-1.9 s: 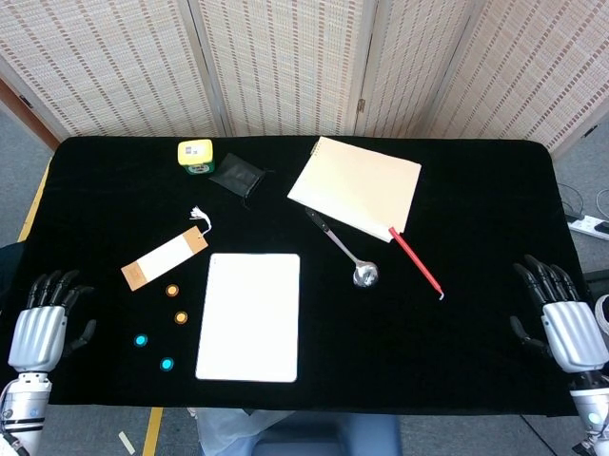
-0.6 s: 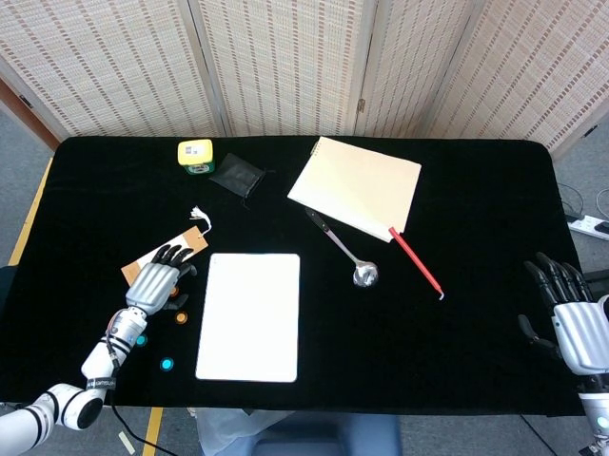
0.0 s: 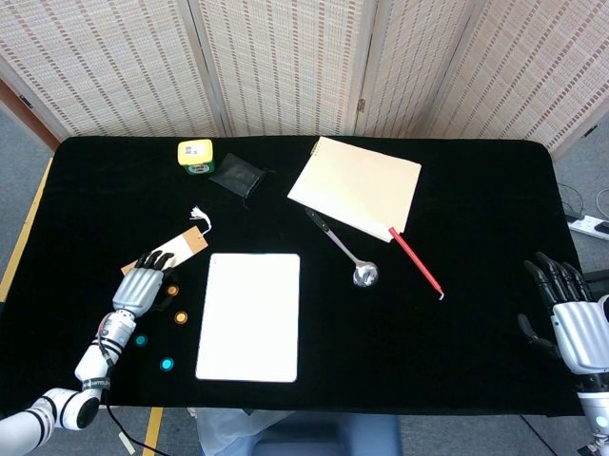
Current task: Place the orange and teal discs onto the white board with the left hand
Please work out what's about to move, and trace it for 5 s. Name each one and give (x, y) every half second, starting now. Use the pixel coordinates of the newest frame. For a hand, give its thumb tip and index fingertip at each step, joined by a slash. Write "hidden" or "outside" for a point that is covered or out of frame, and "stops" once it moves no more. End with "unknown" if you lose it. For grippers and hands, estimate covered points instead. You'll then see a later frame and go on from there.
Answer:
orange disc: (172, 291) (172, 291) (169, 290) (175, 288) (198, 287) (228, 288) (232, 291) stops
orange disc: (181, 317) (181, 317) (181, 317) (181, 317) (181, 317) hidden (181, 317) (181, 317) (181, 317) (182, 315) (201, 304)
left robot hand: (170, 298)/(176, 280) (173, 298)/(177, 283) (171, 298)/(174, 282) (176, 296)/(180, 281) (199, 295)/(204, 281) (221, 298)/(229, 280) (199, 313)/(209, 290) (180, 327)/(187, 308) (182, 326)/(187, 309) (184, 324)/(187, 308) (202, 313)/(207, 298)
right robot hand: (521, 315)/(526, 262) (523, 316)/(529, 263) (522, 316)/(528, 262) (524, 316)/(529, 263) (529, 318)/(536, 264) (534, 320)/(543, 266) (529, 319)/(536, 265) (522, 318)/(528, 265) (523, 318)/(529, 265) (524, 318)/(530, 265) (528, 319)/(536, 266)

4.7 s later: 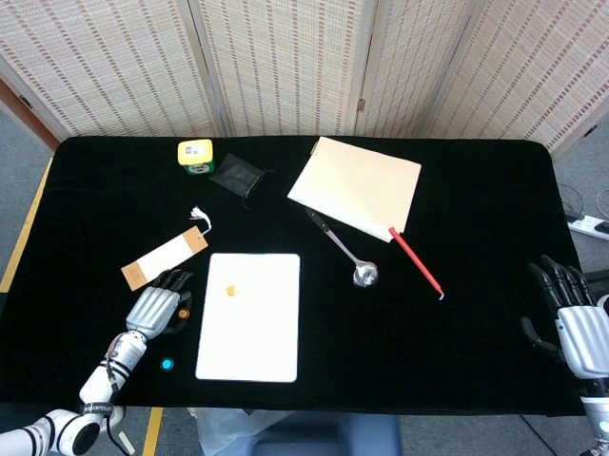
orange disc: (184, 313) (212, 297) (220, 290) (245, 289) (259, 293) stops
teal disc: hidden hidden hidden (141, 340) (141, 340) hidden (141, 340) (141, 340) (141, 340) (141, 340) (158, 329)
left robot hand: (185, 322)/(188, 307) (213, 307)/(219, 292) (221, 300)/(227, 285) (246, 298)/(252, 284) (258, 301)/(272, 273) (213, 295)/(222, 275) (168, 327)/(175, 305) (151, 340)/(157, 320) (140, 349)/(146, 330) (142, 348)/(145, 332) (158, 338)/(161, 322)
right robot hand: (524, 318)/(530, 265) (531, 320)/(540, 267) (534, 321)/(544, 267) (539, 322)/(550, 268) (543, 323)/(555, 269) (535, 320)/(543, 266) (524, 318)/(530, 265) stops

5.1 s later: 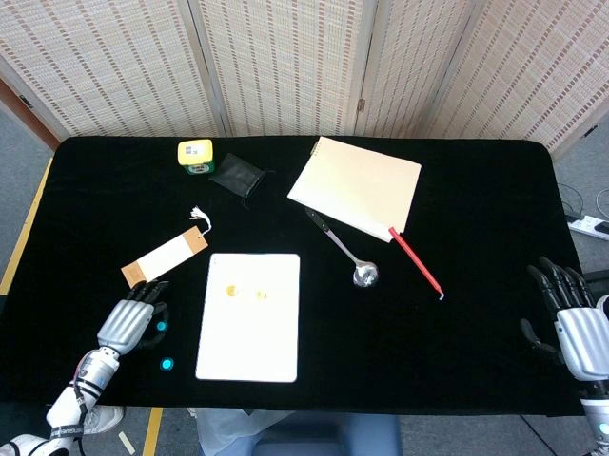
teal disc: (162, 326) (214, 323) (227, 326) stops
teal disc: (167, 364) (167, 364) (167, 364) hidden (167, 364) (167, 364) (167, 364) (167, 364) (168, 364) (187, 338) (242, 328)
left robot hand: (162, 335)/(166, 319) (214, 332)/(220, 317) (227, 335)/(235, 317) (222, 333)/(235, 309) (187, 343)/(198, 321) (165, 366)/(176, 345) (161, 376)/(171, 355) (166, 373)/(171, 356) (167, 372)/(172, 356) (185, 348)/(192, 332) (239, 336)/(247, 322)
right robot hand: (523, 320)/(529, 267) (531, 321)/(538, 267) (533, 322)/(542, 268) (533, 323)/(542, 268) (526, 321)/(533, 267) (521, 320)/(525, 266) (517, 318)/(521, 264) (518, 318)/(522, 265) (520, 318)/(524, 265) (521, 317)/(526, 264) (526, 317)/(533, 263)

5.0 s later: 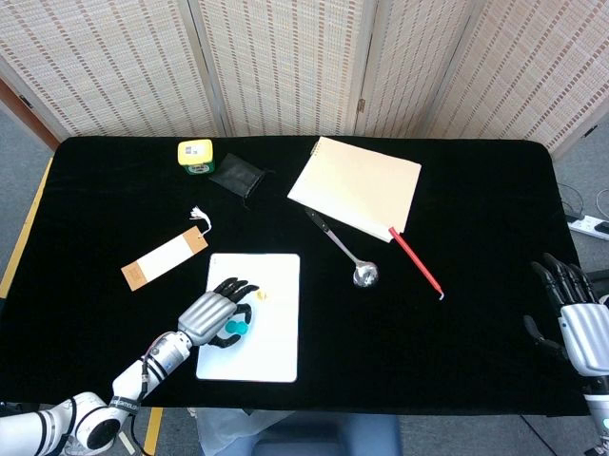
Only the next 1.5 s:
teal disc: (242, 328) (264, 330) stops
left robot hand: (239, 336)/(247, 322) (261, 337)/(269, 324) (259, 335)/(267, 322) (248, 319)/(265, 287)

